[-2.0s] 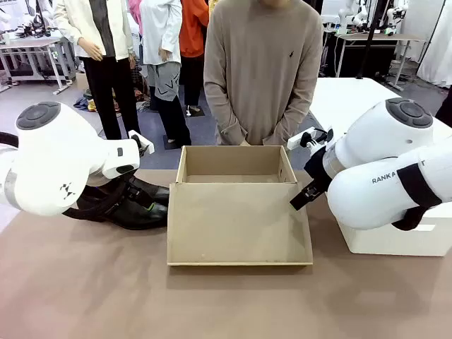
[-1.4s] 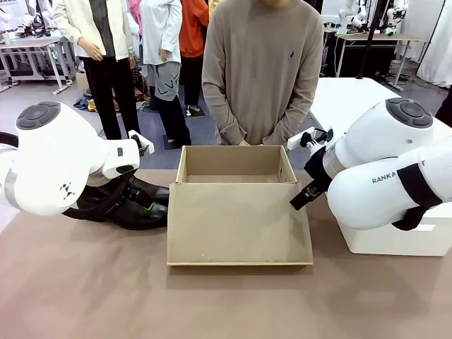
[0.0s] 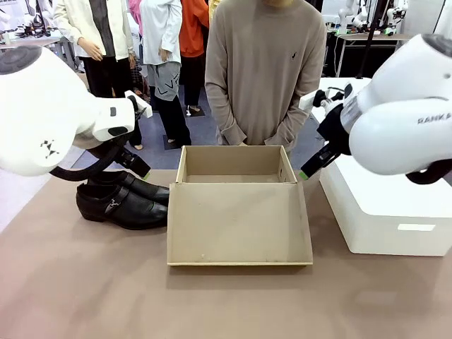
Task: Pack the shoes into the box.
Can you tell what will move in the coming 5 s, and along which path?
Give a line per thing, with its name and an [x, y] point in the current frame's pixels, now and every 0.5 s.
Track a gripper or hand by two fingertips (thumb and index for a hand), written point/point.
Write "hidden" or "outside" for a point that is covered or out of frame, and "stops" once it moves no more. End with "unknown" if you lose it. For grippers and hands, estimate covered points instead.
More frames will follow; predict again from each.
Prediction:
white tissue paper sheet: [392, 187] [392, 187] [392, 187] [392, 187] [392, 187] [392, 187] [392, 187] [393, 184] [380, 140] [335, 76] [273, 88]
hand on the left: [253, 153]/[254, 165] [253, 153]/[254, 165] outside outside outside outside outside outside outside [270, 85]/[287, 112] [251, 70]/[263, 72]
hand on the right: outside outside outside outside outside [327, 118]/[339, 126] [393, 182]/[409, 177] [391, 175]/[404, 169] [381, 125]/[393, 129] outside outside
robot's left gripper: [146, 177]/[122, 161] [141, 168]/[118, 150] [144, 152]/[127, 131] [142, 129]/[131, 108] [145, 129]/[135, 109] [146, 128]/[135, 108] [134, 131]/[132, 110] [112, 133]/[121, 112] [107, 147]/[116, 128] stops
robot's right gripper: [326, 162]/[302, 177] [331, 149]/[308, 165] [337, 130]/[317, 147] [336, 110]/[322, 128] stops

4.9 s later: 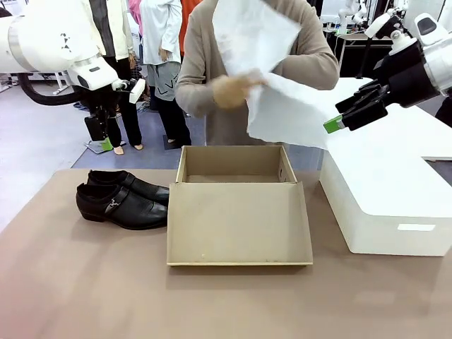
white tissue paper sheet: [275, 81] [268, 113] [250, 94] [247, 156] [252, 171] [257, 186] [245, 194] [241, 201] [240, 205] stops
hand on the left: [256, 73]/[266, 83] [232, 59]/[252, 32] [197, 8]/[210, 1] [225, 59]/[232, 61] [213, 103]/[210, 108] [200, 146]/[189, 155] [216, 156]/[201, 158] [222, 185]/[211, 195] [228, 206]/[222, 225] [232, 204]/[228, 223] [221, 197]/[221, 216]
hand on the right: outside outside [238, 82]/[230, 90] [244, 150]/[248, 167] [262, 155]/[267, 163] [280, 160]/[286, 160] [275, 162]/[287, 156] [272, 176]/[283, 176] [258, 180]/[266, 186] [240, 169]/[245, 178] [242, 167]/[248, 174]
robot's left gripper: [108, 149]/[117, 130] [106, 154]/[114, 136] [107, 166]/[115, 149] [106, 170]/[113, 154] [107, 171]/[114, 155] [107, 170]/[114, 154] [108, 172]/[116, 156] [109, 176]/[118, 162] [110, 181]/[118, 168] [112, 185]/[121, 172] [115, 186]/[120, 179]

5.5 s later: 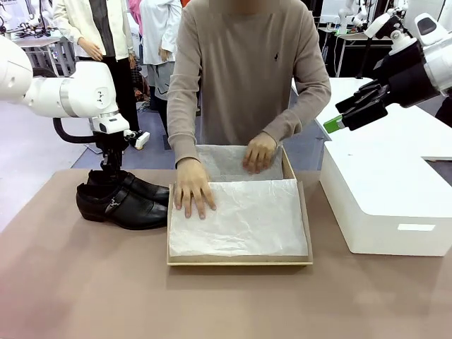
black leather shoe: [129, 189] [127, 183] [125, 177] [118, 154] [122, 137] [136, 135] [142, 137] [155, 133] [186, 134] [211, 143] [220, 151]
hand on the left: [210, 189]/[214, 209] [206, 128]/[213, 147] [203, 67]/[213, 85] outside outside outside outside outside outside outside outside
hand on the right: [244, 165]/[251, 171] [270, 142]/[278, 147] [295, 119]/[305, 123] [292, 135]/[297, 141] outside outside outside outside outside outside outside
robot's left gripper: [117, 184]/[118, 183] [117, 184]/[118, 183] [112, 174]/[112, 174] [103, 148]/[103, 148] [107, 129]/[107, 129] [127, 131]/[127, 131] [128, 133]/[128, 132] [138, 130]/[138, 130] [169, 129]/[169, 129] [195, 139]/[195, 138] [206, 146]/[206, 145]

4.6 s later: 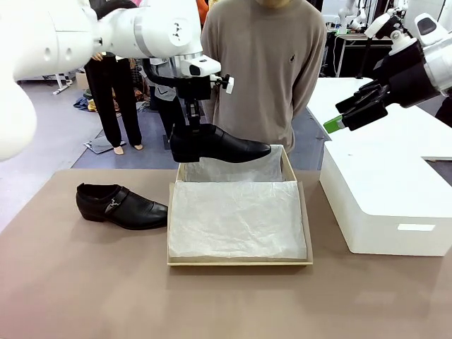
black leather shoe: [215, 145] [221, 153] [226, 161] [228, 166] [227, 167] [226, 172] [223, 179] stops
hand on the right: outside outside outside outside outside outside outside outside [290, 162]/[292, 169] [275, 152]/[279, 158] [260, 141]/[265, 148]
robot's left gripper: [199, 141]/[199, 140] [207, 148]/[207, 147] [212, 155]/[212, 155] [213, 160]/[213, 159] [213, 161]/[213, 161] [211, 166]/[211, 164] [206, 158]/[206, 150] [197, 140]/[197, 128] [199, 142]/[199, 130] [199, 142]/[199, 130] [192, 136]/[194, 123]

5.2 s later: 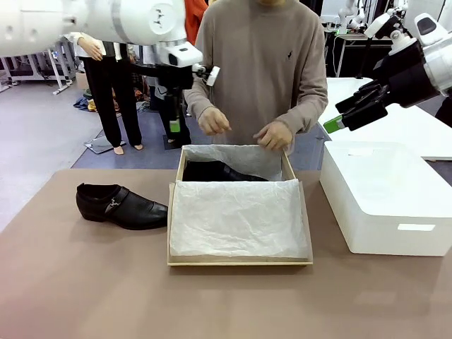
black leather shoe: [223, 179] [225, 174] [228, 169] [229, 168] [230, 170] stops
hand on the left: [226, 129]/[230, 129] [219, 135]/[222, 140] [212, 141]/[213, 151] [205, 144]/[205, 156] [200, 143]/[197, 153] [194, 142]/[189, 150] [199, 131]/[194, 140] [216, 162]/[212, 173] [231, 162]/[222, 175] [223, 162]/[212, 173] [233, 126]/[227, 137]
hand on the right: [254, 137]/[259, 143] [253, 146]/[255, 155] [253, 155]/[252, 166] [250, 160]/[249, 174] [246, 157]/[249, 175] [241, 154]/[249, 177] [264, 140]/[261, 148] [267, 144]/[270, 150] [242, 155]/[246, 164] [244, 159]/[252, 179] [260, 134]/[266, 154]
robot's left gripper: [176, 132]/[181, 118] [127, 137]/[139, 121] [110, 147]/[121, 131] [112, 147]/[123, 130] [111, 148]/[122, 132] [103, 170]/[113, 154] [102, 182]/[111, 165] [98, 184]/[110, 169] [98, 184]/[110, 169] [101, 188]/[113, 173] [102, 192]/[114, 178]

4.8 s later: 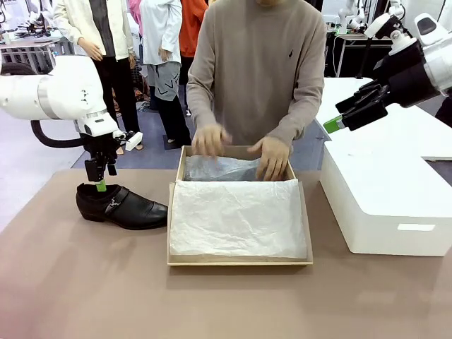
black leather shoe with buckle: [121, 208] [121, 208] [121, 208] [121, 208] [122, 206] [121, 204] [116, 191] [110, 165] [109, 152] [115, 147] [121, 141]
hand on the left: [230, 141]/[220, 155] [237, 104]/[238, 111] [222, 123]/[222, 131] [208, 141]/[206, 152] outside outside outside outside outside outside outside
hand on the right: [248, 150]/[257, 177] [278, 109]/[280, 120] [282, 129]/[284, 139] [286, 149]/[289, 159] [288, 161]/[291, 170] [285, 162]/[288, 171] outside outside outside outside outside
robot's left gripper: [102, 191]/[114, 176] [103, 194]/[115, 181] [103, 200]/[115, 188] [105, 202]/[116, 191] [108, 203]/[113, 197] [108, 199]/[108, 198] [102, 188]/[103, 187] [88, 162]/[88, 161] [92, 150]/[92, 149] [94, 153]/[94, 153] [115, 139]/[114, 139]

